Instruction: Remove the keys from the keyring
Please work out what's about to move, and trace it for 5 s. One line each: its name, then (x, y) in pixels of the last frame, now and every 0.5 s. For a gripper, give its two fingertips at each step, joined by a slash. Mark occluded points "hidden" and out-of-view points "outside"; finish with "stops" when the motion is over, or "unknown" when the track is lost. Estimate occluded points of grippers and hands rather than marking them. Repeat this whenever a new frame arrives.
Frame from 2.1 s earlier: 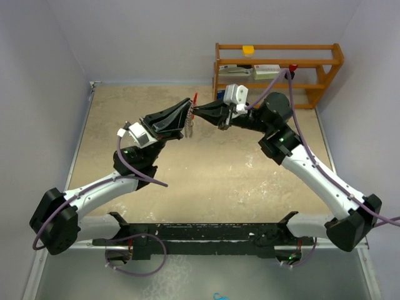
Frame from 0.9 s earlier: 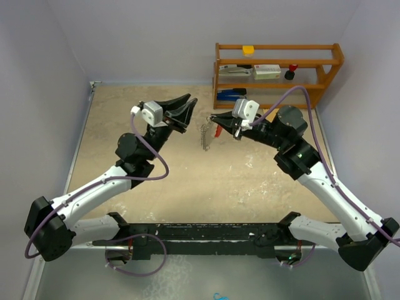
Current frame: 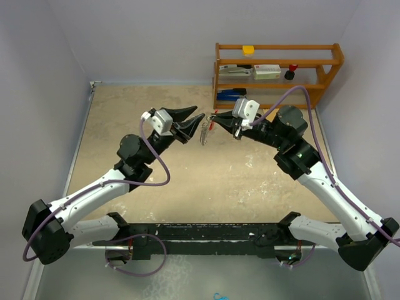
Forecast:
metal keyring holder with red handle: (207, 127) (208, 136) (206, 130) (203, 131) (205, 135) (203, 130) (204, 127) (206, 130) (203, 132) (206, 129) (199, 127)
robot's left gripper: (197, 106)/(203, 112) (197, 106)/(203, 112) (195, 108)/(203, 118) (197, 115)/(205, 129) (202, 117)/(209, 128) (197, 113)/(204, 122) (198, 117)/(203, 124) (199, 113)/(205, 120) (200, 111)/(207, 117) (195, 106)/(199, 109) (188, 101)/(195, 106)
robot's right gripper: (210, 115)/(211, 115) (210, 115)/(211, 114) (209, 114)/(209, 113) (206, 111)/(206, 110) (204, 109)/(205, 108) (204, 108)/(204, 107) (202, 109)/(203, 108) (201, 110)/(202, 109) (200, 111)/(200, 110) (200, 108)/(200, 107) (198, 112)/(198, 112)

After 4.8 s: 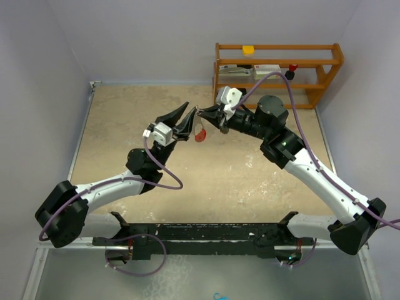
metal keyring holder with red handle: (199, 127) (200, 129) (198, 130) (197, 131) (193, 126) (193, 128) (194, 130) (196, 128) (196, 128) (195, 132) (189, 130)
robot's left gripper: (189, 102)/(195, 106) (185, 102)/(193, 107) (176, 104)/(189, 112) (191, 113)/(205, 127) (189, 115)/(197, 120) (187, 111)/(195, 116) (185, 110)/(192, 114) (181, 109)/(186, 112) (182, 109)/(187, 111) (170, 108)/(179, 111) (176, 112)/(184, 117)
robot's right gripper: (198, 112)/(198, 111) (199, 111)/(199, 111) (199, 111)/(199, 110) (195, 112)/(195, 111) (194, 111)/(194, 110) (193, 111)/(194, 110) (192, 111)/(193, 110) stops

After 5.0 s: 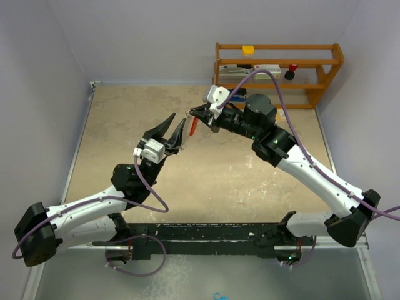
metal keyring holder with red handle: (188, 129) (186, 128) (193, 132) (192, 132) (186, 128) (186, 127) (187, 127) (192, 132) (193, 133) (195, 130) (196, 122)
robot's left gripper: (176, 113)/(184, 117) (173, 113)/(181, 117) (171, 112)/(179, 116) (170, 112)/(178, 116) (170, 112)/(178, 115) (169, 112)/(177, 115) (169, 113)/(177, 116) (156, 104)/(164, 105) (169, 108)/(177, 111) (186, 116)/(191, 120) (180, 114)/(184, 117)
robot's right gripper: (190, 110)/(190, 110) (189, 110)/(189, 110) (189, 110)/(189, 109) (189, 110)/(189, 109) (189, 109)/(190, 109) (189, 109)/(190, 109) (189, 109)/(190, 109) (190, 112)/(191, 111) (190, 112)/(191, 112) (189, 109)/(190, 108) (195, 80)/(196, 79)

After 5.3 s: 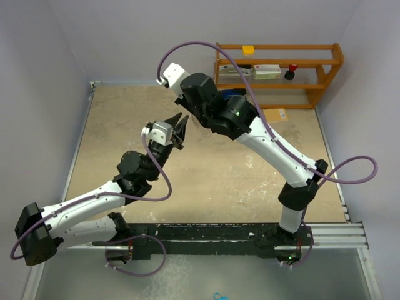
metal keyring holder with red handle: (197, 118) (192, 119) (188, 121) hidden hidden (187, 120) (194, 121) (197, 120) (200, 119) (200, 122) (202, 125)
robot's left gripper: (183, 112)/(187, 114) (198, 113)/(203, 116) (189, 107)/(195, 109) (191, 109)/(198, 111) (195, 106)/(201, 108) (195, 103)/(197, 104) (193, 101)/(194, 101) (190, 92)/(191, 93) (192, 95)/(193, 96) (185, 94)/(188, 95) (193, 101)/(200, 106)
robot's right gripper: (198, 95)/(199, 94) (199, 97)/(200, 96) (199, 97)/(199, 97) (198, 98)/(198, 98) (197, 100)/(197, 99) (195, 100)/(196, 100) (196, 97)/(196, 97) (199, 97)/(200, 96) (205, 96)/(206, 95) stops

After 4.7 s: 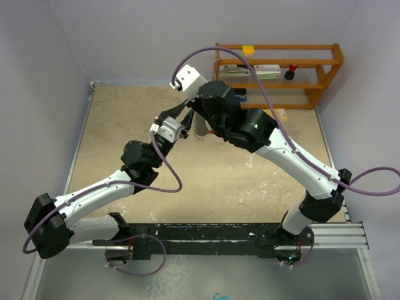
metal keyring holder with red handle: (202, 125) (202, 126) (201, 123) (200, 121) (201, 122) (200, 122) (199, 122) (199, 122) (200, 123) (201, 123) (181, 116)
robot's left gripper: (190, 98)/(196, 102) (197, 102)/(202, 106) (197, 99)/(201, 102) (198, 99)/(202, 101) (195, 96)/(198, 98) (192, 94)/(195, 95) (195, 96)/(198, 97) (194, 98)/(197, 99) (193, 97)/(196, 97) (196, 92)/(197, 92) (178, 95)/(179, 95)
robot's right gripper: (206, 94)/(207, 93) (205, 95)/(205, 94) (204, 95)/(205, 95) (204, 96)/(204, 95) (203, 98)/(204, 97) (203, 97)/(203, 97) (202, 98)/(203, 98) (202, 99)/(202, 99) (201, 101)/(202, 101) (203, 98)/(203, 98) (190, 93)/(191, 93)

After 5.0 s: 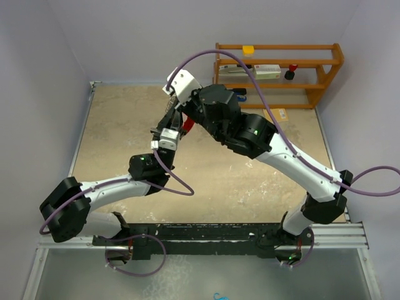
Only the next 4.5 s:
metal keyring holder with red handle: (179, 115) (178, 109) (189, 103) (195, 110) (200, 118) (196, 127) (194, 141) (199, 151) (194, 145) (191, 140)
robot's left gripper: (178, 95)/(179, 95) (178, 89)/(179, 90) (185, 77)/(186, 77) (176, 79)/(177, 80) (142, 72)/(143, 72) (131, 57)/(135, 57) (153, 73)/(156, 73) (180, 87)/(183, 88) (189, 95)/(191, 97) (187, 107)/(190, 109)
robot's right gripper: (190, 94)/(191, 93) (192, 93)/(193, 92) (198, 86)/(199, 85) (192, 85)/(192, 84) (198, 82)/(199, 81) (195, 89)/(196, 89) (196, 120)/(196, 119) (196, 125)/(196, 124) (195, 122)/(195, 121) (196, 118)/(196, 118)

